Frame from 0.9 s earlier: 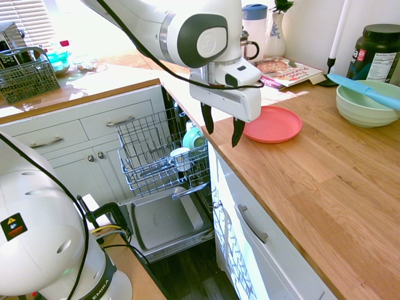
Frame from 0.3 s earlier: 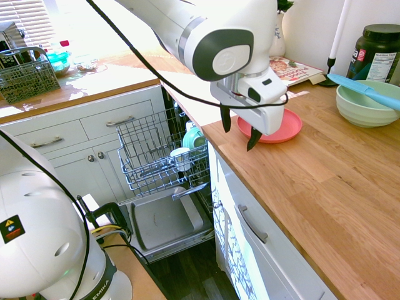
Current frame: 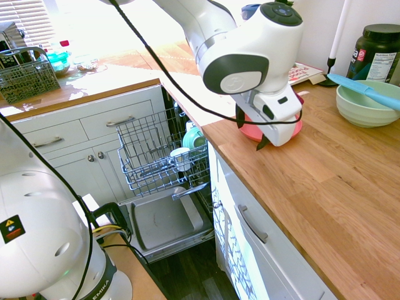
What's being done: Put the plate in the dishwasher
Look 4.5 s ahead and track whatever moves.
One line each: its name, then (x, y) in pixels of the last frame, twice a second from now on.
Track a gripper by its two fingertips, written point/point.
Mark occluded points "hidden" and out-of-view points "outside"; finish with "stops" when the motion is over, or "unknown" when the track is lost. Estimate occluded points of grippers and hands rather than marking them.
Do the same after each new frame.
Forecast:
red plastic plate: (269, 124) (269, 124) (269, 124) (267, 123) (256, 122) (245, 111) (192, 93) (154, 112) (147, 133) (144, 134)
robot gripper: (239, 129)/(257, 151) (259, 132)/(273, 155) (265, 131)/(277, 150) (267, 135)/(273, 145) (267, 136)/(269, 141) (266, 107)/(268, 110) (204, 74)/(206, 75) (159, 91)/(161, 90) (147, 113)/(150, 113) (144, 114)/(147, 113)

